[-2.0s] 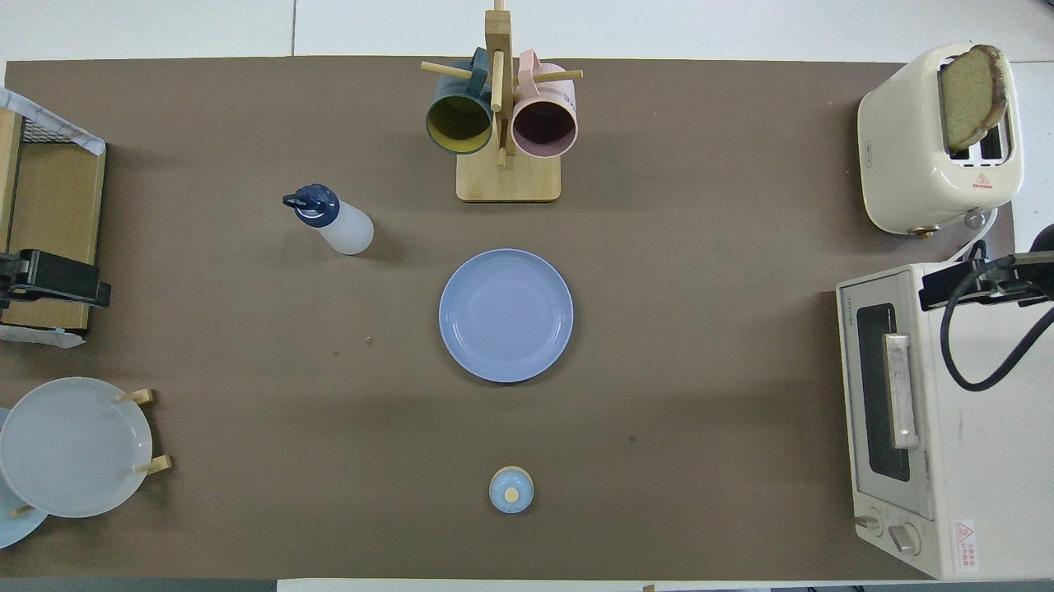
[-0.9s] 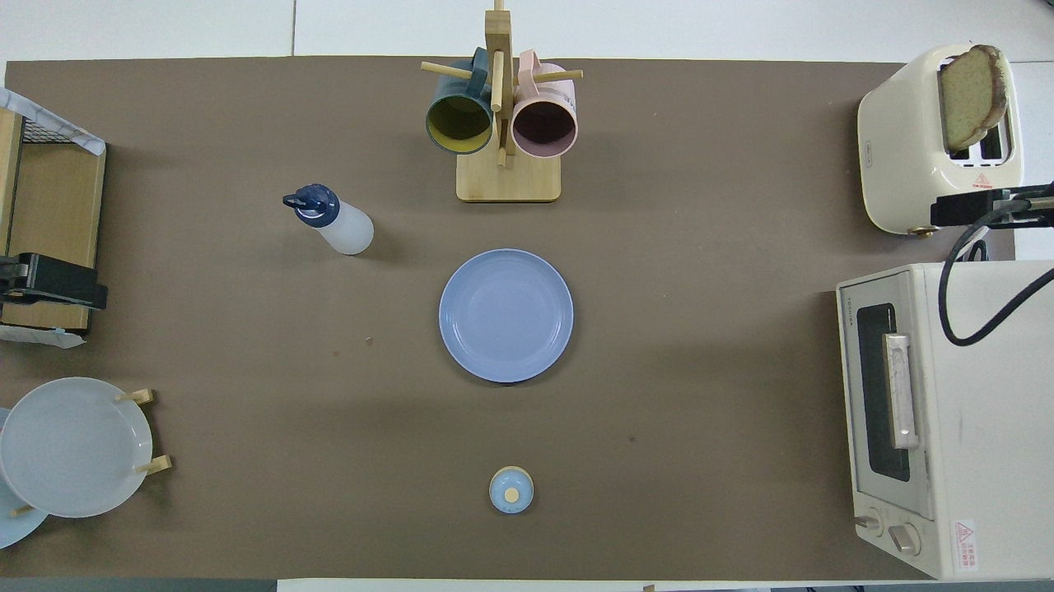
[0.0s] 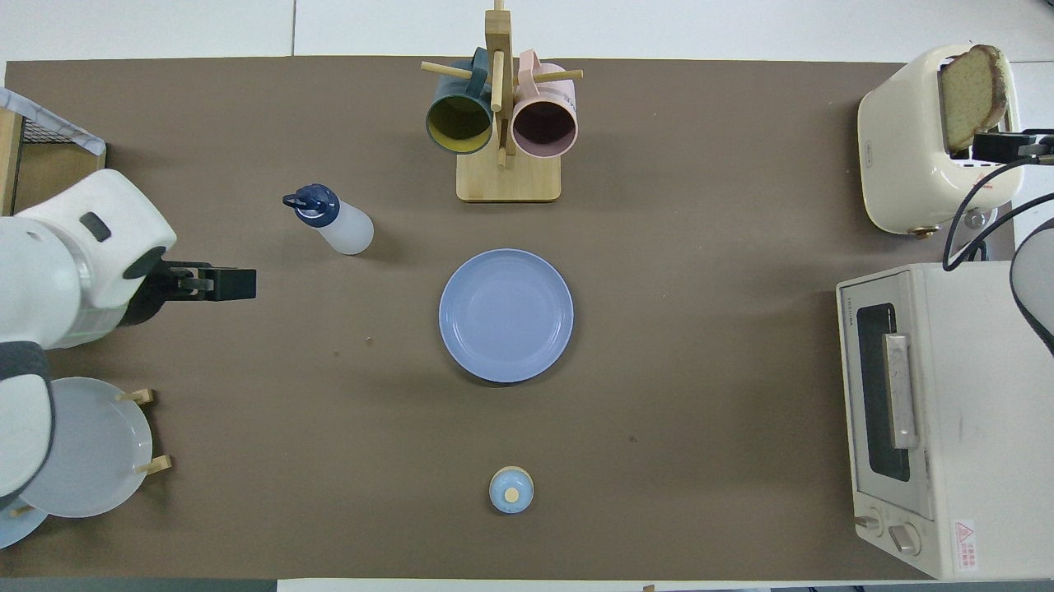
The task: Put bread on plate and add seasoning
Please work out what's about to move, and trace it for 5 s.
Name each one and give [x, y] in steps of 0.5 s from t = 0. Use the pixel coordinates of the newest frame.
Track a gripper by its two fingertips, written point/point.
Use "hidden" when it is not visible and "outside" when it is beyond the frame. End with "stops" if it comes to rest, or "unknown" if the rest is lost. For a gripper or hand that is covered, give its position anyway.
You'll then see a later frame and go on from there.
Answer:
slice of bread: [965, 104] [965, 104] [965, 104] [976, 96] [959, 91] [859, 129] [617, 232] [517, 277] [493, 293] [476, 304] [479, 309]
robot's left gripper: [247, 277]/[165, 272] [330, 288]/[259, 285] [345, 284]/[279, 281] [367, 272]/[307, 269] [373, 262]/[314, 259] [367, 242]/[310, 241] [357, 225]/[300, 227] [360, 210]/[302, 210] [368, 203]/[312, 203] [366, 202]/[319, 203] [353, 198]/[326, 198]
robot's right gripper: outside/[980, 137] [1044, 86]/[960, 97] [1022, 79]/[961, 89] [1010, 75]/[1000, 78] [1000, 62]/[992, 65] [817, 127]/[810, 129] [624, 210]/[618, 210] [526, 265]/[520, 265] [489, 289]/[483, 290] [477, 306]/[472, 307] [488, 304]/[483, 305]

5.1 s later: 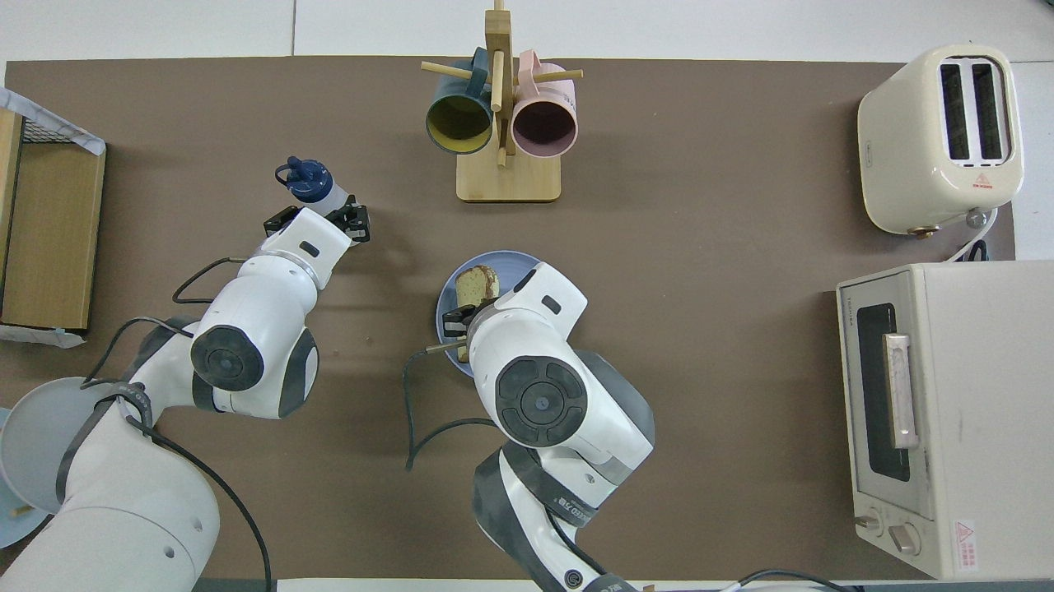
seasoning bottle with blue cap: [326, 201] [307, 184] [289, 146] [285, 133] [299, 145] [310, 181] [296, 217] [324, 249] [360, 284] [357, 296] [357, 296]
robot's left gripper: [349, 196]/[322, 196] [324, 172]/[298, 174] [311, 142]/[283, 144] [304, 134]/[274, 131] [327, 159]/[299, 149] [334, 206]/[310, 189] [313, 250]/[295, 225] [335, 293]/[325, 264] [376, 310]/[368, 279] [370, 318]/[361, 287] [370, 317]/[361, 286]
robot's right gripper: [495, 304]/[490, 305] [517, 300]/[512, 300] [527, 306]/[509, 304] [571, 294]/[509, 286] [578, 268]/[512, 257] [541, 247]/[468, 222] [514, 226]/[436, 187] [468, 200]/[384, 159] [404, 224]/[341, 202] [414, 233]/[363, 219] [419, 254]/[377, 245]

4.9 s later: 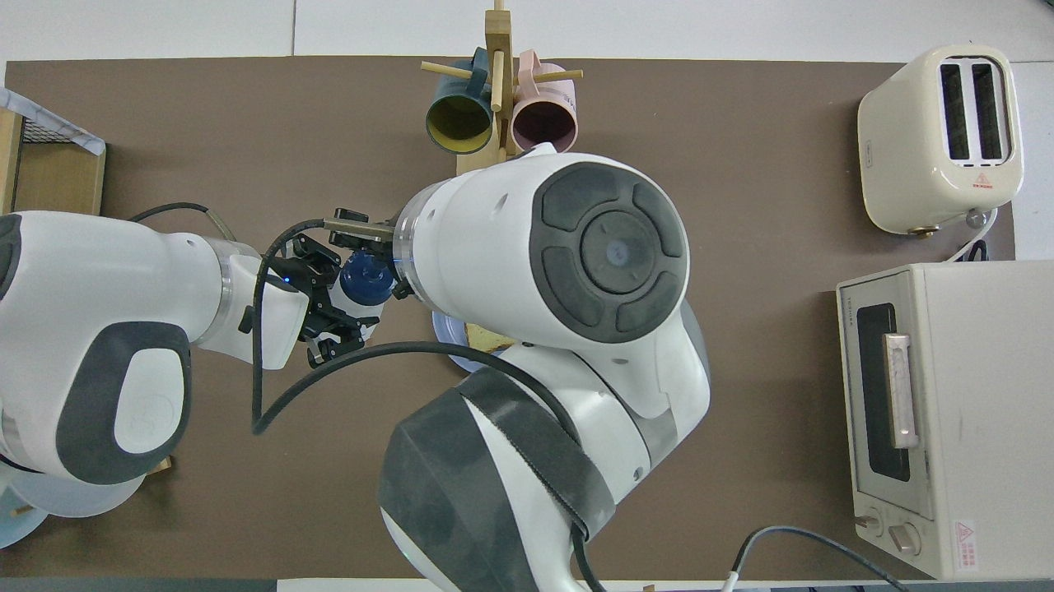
robot's right gripper: [418, 252]/[375, 242] [418, 258]/[376, 248] [404, 268]/[365, 260] [402, 263]/[363, 255] [402, 260]/[366, 253] [397, 259]/[368, 253] [396, 256]/[367, 251] [395, 255]/[370, 250] [388, 252]/[378, 250] [388, 249]/[381, 248] [397, 232]/[392, 231]

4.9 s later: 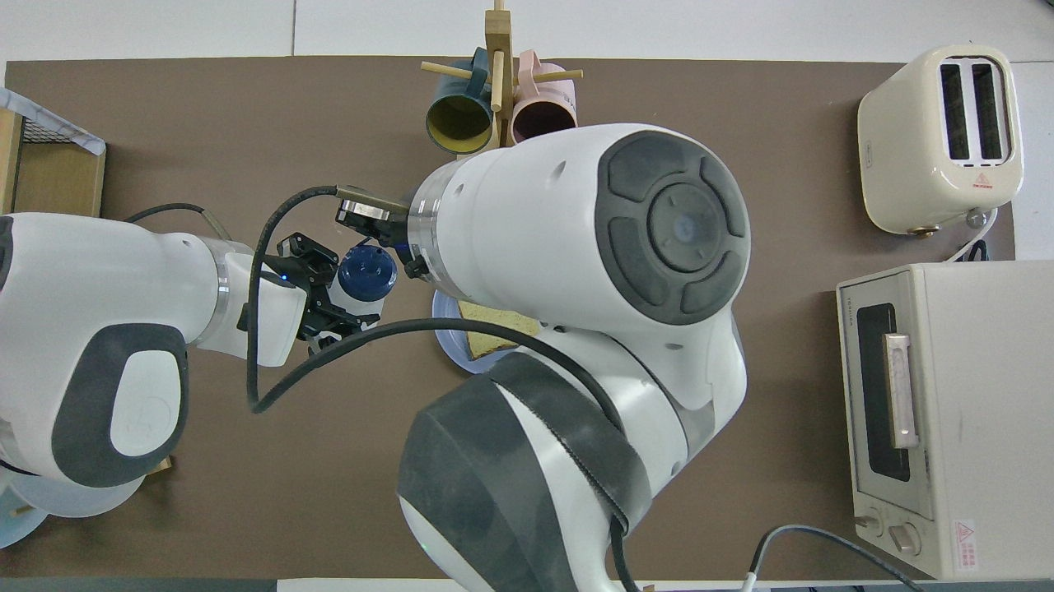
seasoning bottle with blue cap: [356, 291] [357, 290] [353, 286] [360, 285] [383, 289] [396, 292] [407, 297] [421, 301] [444, 300] [441, 293] [428, 288]
robot's left gripper: [371, 315]/[360, 284] [371, 315]/[361, 285] [370, 313]/[359, 282] [352, 301]/[344, 269] [370, 309]/[365, 275] [382, 303]/[381, 270] [403, 315]/[405, 283] [392, 310]/[399, 277] [427, 304]/[437, 275] [417, 293]/[429, 265] [403, 292]/[416, 265]
robot's right gripper: [395, 234]/[391, 232] [419, 222]/[383, 209] [572, 201]/[490, 179] [812, 223]/[723, 205] [959, 276]/[868, 269] [1018, 290]/[926, 284] [1011, 287]/[919, 284] [1042, 288]/[949, 284] [1029, 287]/[937, 284] [1040, 276]/[949, 276] [1037, 278]/[946, 277]

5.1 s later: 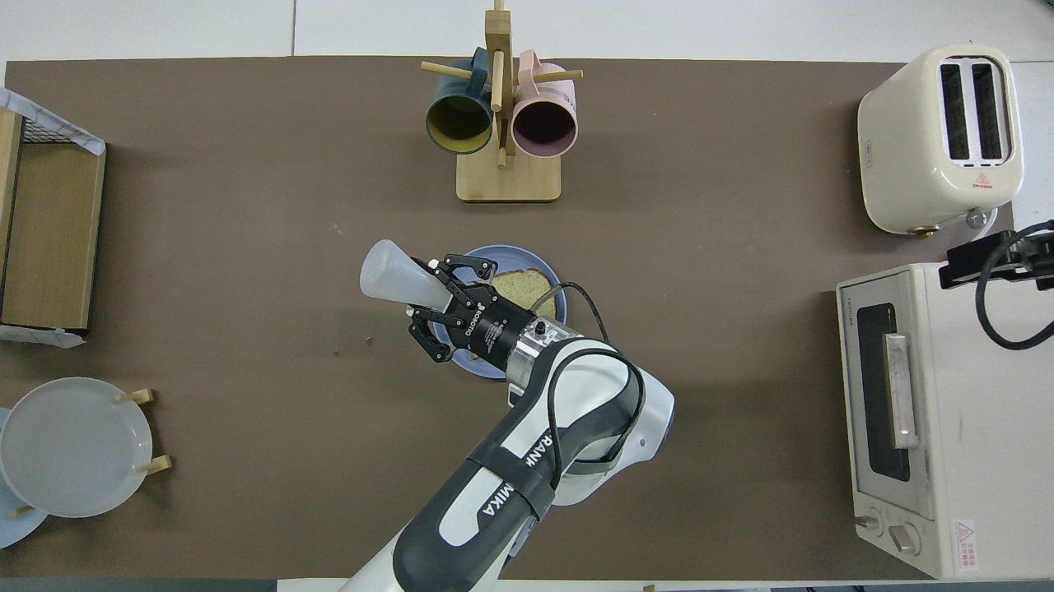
seasoning bottle with blue cap: [425, 286] [358, 231] [353, 219] [415, 267] [414, 275] [354, 231] [360, 227] [379, 240] [403, 262] [352, 227] [352, 233]
robot's left gripper: [397, 288]/[410, 260] [332, 232]/[344, 203] [329, 220]/[341, 192] [403, 279]/[419, 251] [386, 278]/[401, 250] [308, 219]/[320, 189] [339, 227]/[353, 199] [430, 292]/[446, 265] [380, 260]/[393, 232] [327, 230]/[336, 200] [320, 239]/[324, 209]

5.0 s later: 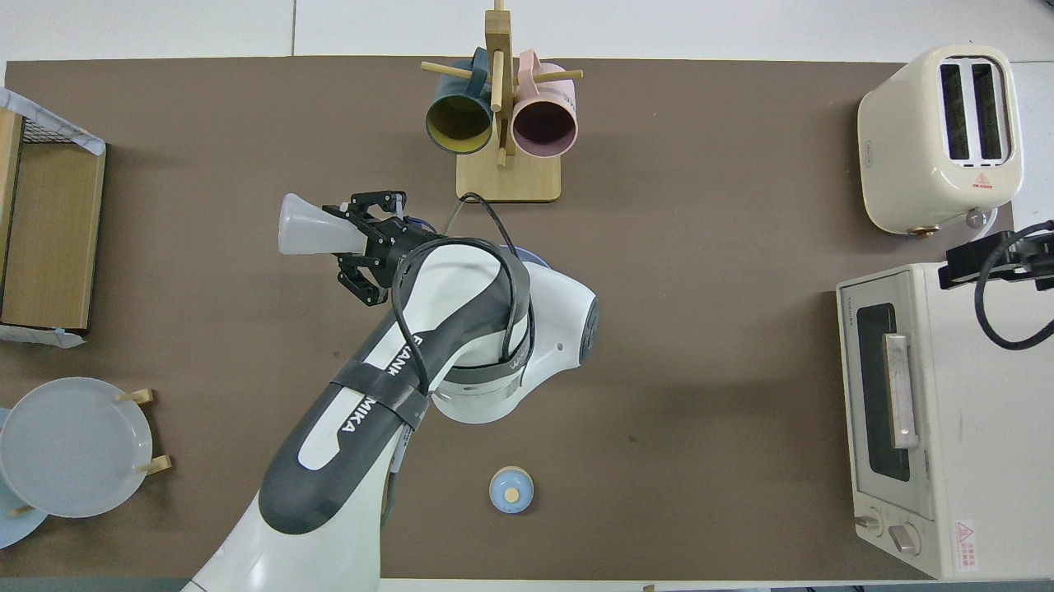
seasoning bottle with blue cap: [352, 233] [318, 229] [293, 212] [251, 179] [243, 171] [250, 179] [262, 184] [276, 189] [292, 198] [308, 208] [316, 212]
robot's left gripper: [321, 239]/[325, 209] [290, 242]/[284, 209] [276, 239]/[258, 206] [248, 211]/[221, 184] [265, 190]/[233, 171] [273, 187]/[240, 177] [287, 182]/[256, 178] [307, 186]/[278, 182] [322, 195]/[295, 191] [333, 204]/[307, 200] [337, 210]/[314, 206]

